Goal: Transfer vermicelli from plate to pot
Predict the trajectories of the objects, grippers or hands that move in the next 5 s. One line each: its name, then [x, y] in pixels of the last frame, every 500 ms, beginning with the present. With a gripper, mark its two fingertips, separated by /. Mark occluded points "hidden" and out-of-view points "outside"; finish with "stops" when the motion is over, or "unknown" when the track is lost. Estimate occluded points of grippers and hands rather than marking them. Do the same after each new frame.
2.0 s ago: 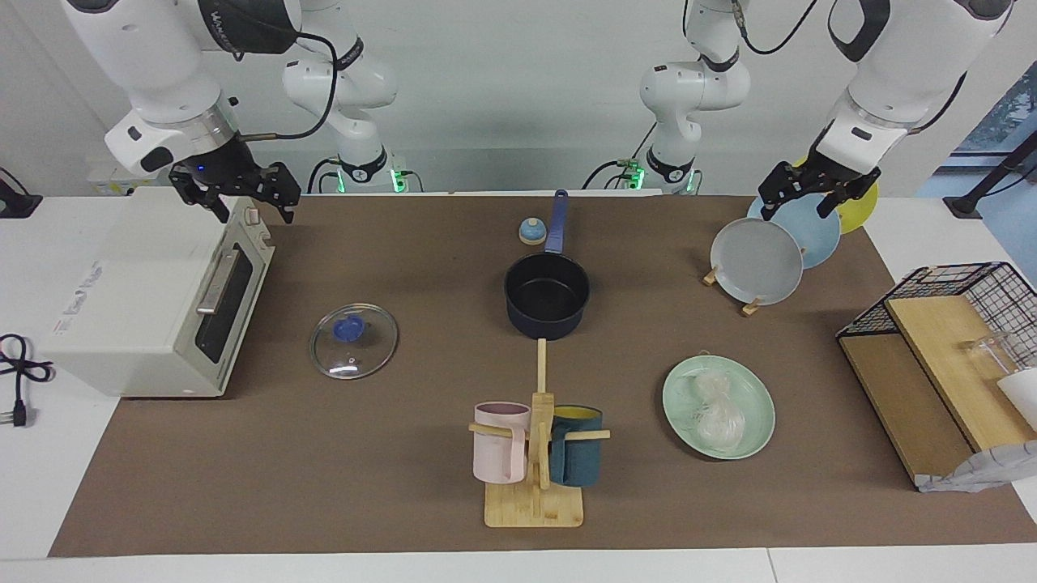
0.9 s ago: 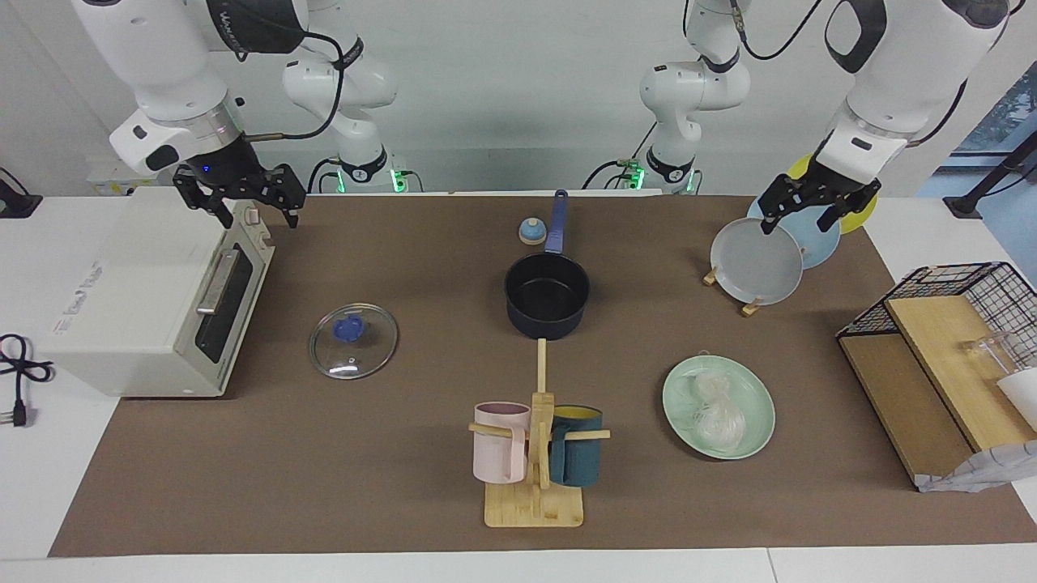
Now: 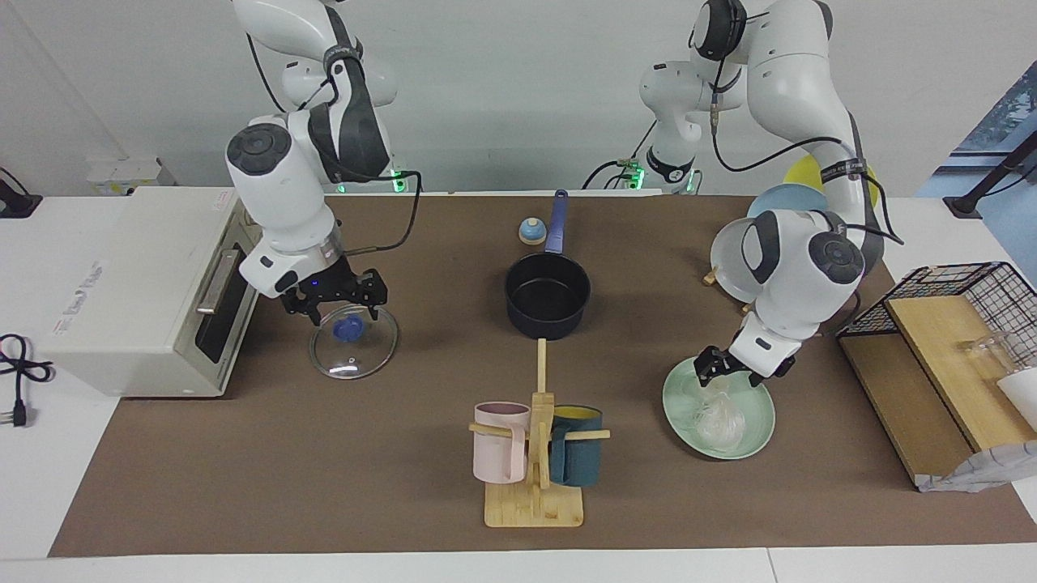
white vermicelli bundle: [716, 410] [716, 410] [715, 414] [716, 393] [679, 299] [573, 267] [563, 289] [557, 297] stops
glass lid with blue knob: [353, 340] [353, 340] [353, 340] [353, 340] [353, 340] [347, 333] [356, 312] [373, 304] [379, 300] [422, 286] [513, 269]
robot's left gripper: [707, 384]/[754, 383] [691, 394]/[739, 402] [707, 400]/[724, 404] [720, 385]/[733, 388] [669, 277]/[682, 277] [566, 251]/[578, 251] [555, 276]/[566, 276] [544, 291]/[555, 291] [544, 295]/[569, 294] [618, 282]/[668, 280] [723, 253]/[778, 254]
robot's right gripper: [320, 321]/[373, 316] [334, 336]/[381, 327] [330, 338]/[374, 325] [333, 338]/[370, 327] [336, 338]/[367, 329] [329, 329]/[362, 319] [338, 305]/[374, 296] [354, 296]/[390, 287] [358, 293]/[394, 284] [396, 280]/[432, 275] [500, 256]/[534, 255]

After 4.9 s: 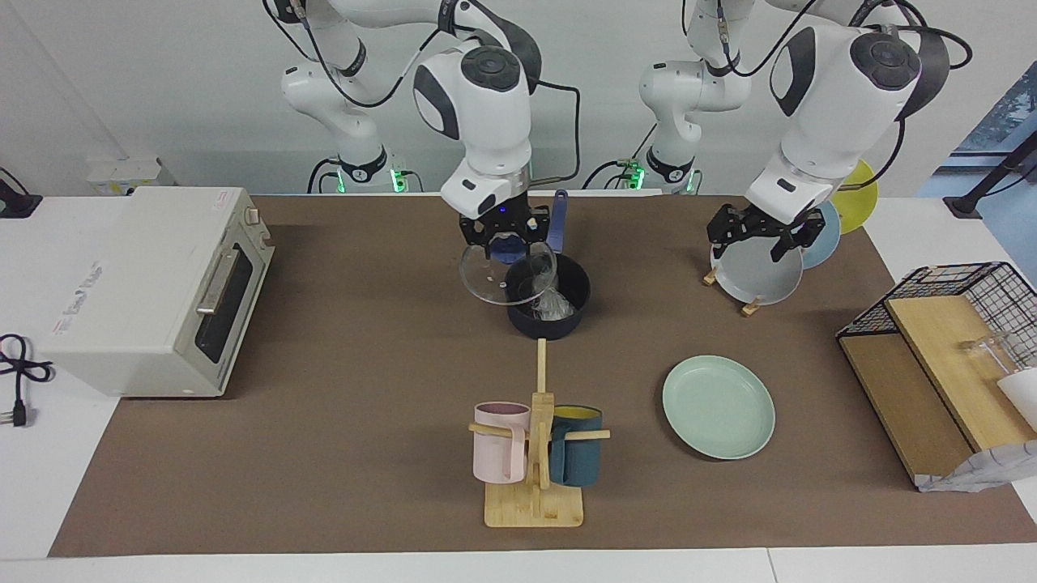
glass lid with blue knob: [507, 267] [548, 279] stops
robot's left gripper: [718, 256]/[772, 258] [736, 245]/[790, 244] [734, 244]/[787, 244] [733, 233]/[786, 234] [731, 232]/[783, 232] [732, 232]/[784, 232] [741, 231]/[793, 231] stops
robot's right gripper: [485, 257]/[520, 255] [535, 266]/[568, 266] [539, 276]/[571, 276] [533, 279]/[565, 280] [531, 280]/[563, 281] [533, 279]/[565, 280] [533, 278]/[564, 279] [532, 276]/[563, 278] [532, 276]/[563, 278] [519, 276]/[565, 278] [411, 286]/[464, 288]

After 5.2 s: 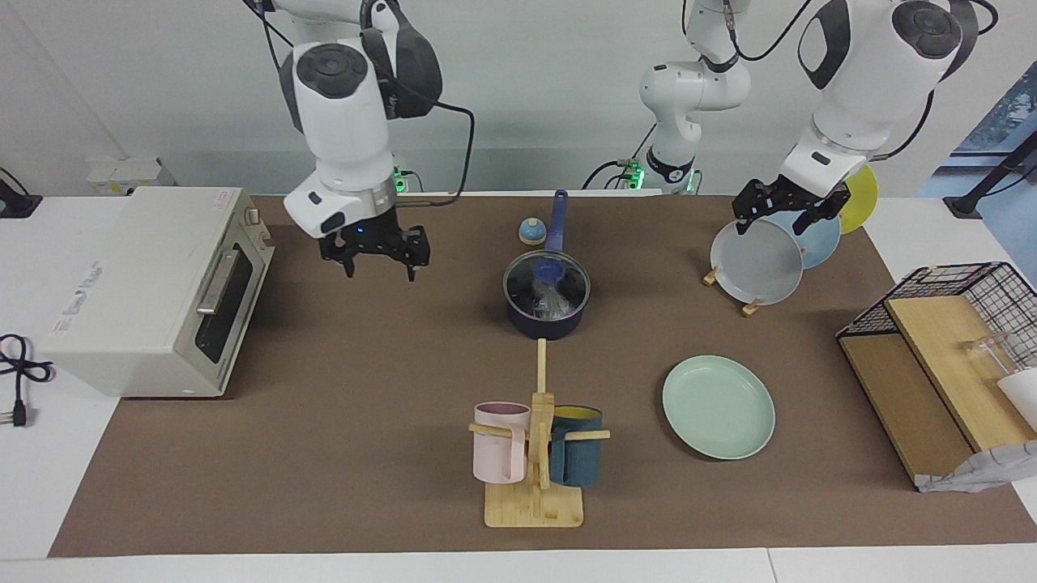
robot's right gripper: [352, 273]/[408, 276] [274, 223]/[334, 226] [240, 221]/[298, 221] [222, 221]/[281, 220] [224, 211]/[283, 210] [204, 215]/[263, 215] [203, 215]/[262, 216] [203, 215]/[261, 216] [207, 214]/[267, 213] stops

